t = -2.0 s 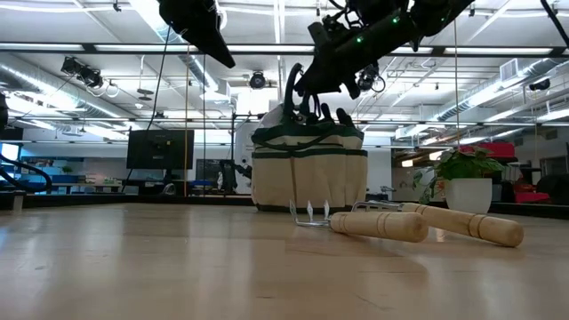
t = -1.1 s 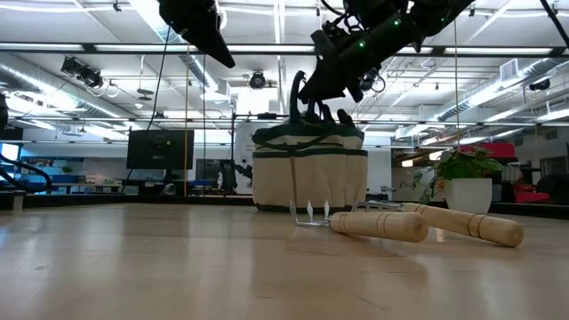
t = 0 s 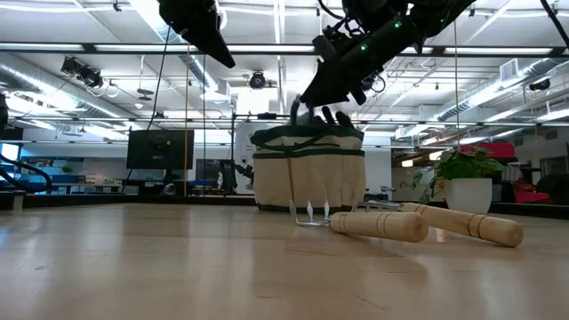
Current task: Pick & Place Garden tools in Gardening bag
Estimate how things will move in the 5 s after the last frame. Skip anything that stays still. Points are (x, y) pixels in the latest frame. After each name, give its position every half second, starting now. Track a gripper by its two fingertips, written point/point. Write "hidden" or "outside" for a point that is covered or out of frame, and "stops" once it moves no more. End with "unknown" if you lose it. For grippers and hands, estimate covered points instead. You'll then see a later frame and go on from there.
dark-handled pruning shears: (302, 130) (299, 142) stops
robot's right gripper: (302, 101)/(307, 106) (300, 100)/(310, 107) (293, 78)/(298, 89) (322, 53)/(322, 76) (404, 38)/(402, 77) (482, 80)/(482, 114) (460, 156)/(466, 173) (427, 197)/(439, 204) (407, 228)/(422, 232) (404, 231)/(419, 234) (404, 232)/(419, 235)

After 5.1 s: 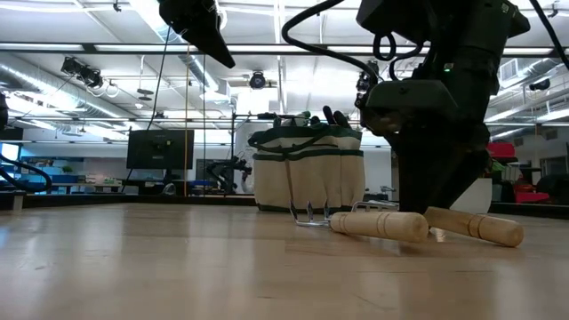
wooden-handled hand rake: (443, 221) (445, 220) (433, 204) (407, 179) (349, 136) (313, 117) (307, 101) (301, 85) (305, 85) (315, 95) (320, 99)
robot's right gripper: (404, 232)/(419, 235) (412, 235)/(420, 236) (415, 228)/(419, 229) (382, 185)/(386, 188) (328, 132)/(332, 135) (293, 114)/(296, 117) (290, 80)/(293, 83) (292, 77)/(295, 79) (296, 75)/(299, 77) (306, 88)/(309, 90) (321, 98)/(324, 100)

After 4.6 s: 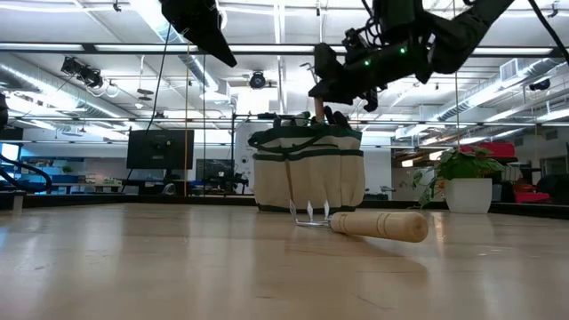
wooden-handled hand rake: (317, 97) (320, 100) (321, 99) (317, 92) (315, 92) (312, 98) (309, 105) hidden hidden hidden hidden
robot's right gripper: (310, 93)/(313, 95) (321, 95)/(324, 97) (313, 100)/(316, 102) (309, 94)/(312, 96) (308, 95)/(311, 97) (304, 105)/(307, 107) (302, 107)/(306, 109) (298, 106)/(304, 109) (297, 105)/(304, 109) (296, 78)/(302, 83) (297, 22)/(299, 34)

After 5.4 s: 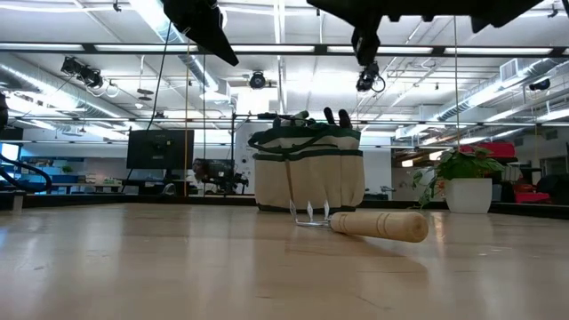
robot's right gripper: outside outside outside/(339, 13) (360, 84)/(365, 111) (354, 131)/(360, 148) (351, 160)/(359, 170) (354, 194)/(362, 201) (341, 191)/(354, 201) (325, 216)/(342, 227) (328, 224)/(344, 232) (340, 230)/(347, 233)

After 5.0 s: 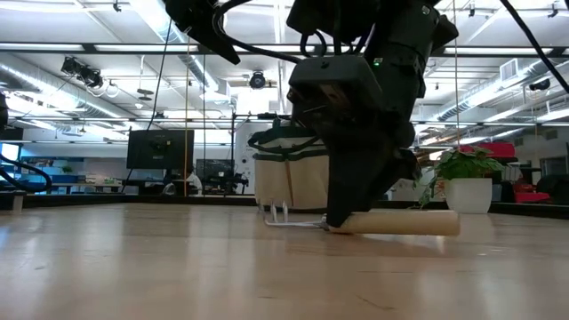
wooden-handled three-prong cultivator: (362, 220) (353, 187) (327, 98) (245, 132) (163, 167) (81, 201) stops
robot's left gripper: (237, 62)/(237, 62) (237, 62)/(237, 62) (237, 62)/(237, 62) (237, 62)/(237, 62) (236, 63)/(236, 63) (211, 80)/(211, 81) (155, 107)/(157, 108) (110, 150)/(113, 152) (107, 168)/(110, 169) (104, 171)/(107, 172) (97, 171)/(111, 174)
robot's right gripper: (340, 230)/(347, 233) (336, 206)/(338, 208) (312, 99)/(314, 101) (311, 68)/(312, 68) (302, 65)/(302, 66) (322, 97)/(322, 97) (326, 115)/(326, 115) (326, 111)/(326, 111) (324, 106)/(324, 106) (322, 101)/(322, 101) (321, 101)/(321, 101)

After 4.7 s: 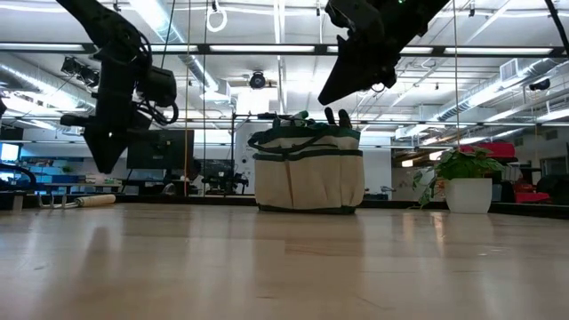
wooden-handled three-prong cultivator: (79, 201) (79, 201) (79, 201) (79, 201) (80, 201) (95, 200) (149, 167) (215, 95) (247, 67) (282, 75) (302, 84)
robot's left gripper: (101, 172)/(106, 173) (91, 178)/(109, 182) (90, 192)/(109, 194) (85, 201)/(105, 203) (93, 203)/(107, 204) (103, 203)/(109, 203) (171, 169)/(176, 167) (231, 79)/(234, 74) (248, 44)/(250, 39) (282, 60)/(285, 56) (308, 75)/(311, 72)
robot's right gripper: (322, 102)/(322, 102) (322, 99)/(322, 99) (320, 96)/(320, 96) (319, 94)/(319, 94) (316, 90)/(316, 90) (316, 91)/(316, 91) (317, 92)/(317, 92) (321, 90)/(321, 90) (318, 83)/(318, 83) (319, 77)/(319, 77) (322, 73)/(322, 73)

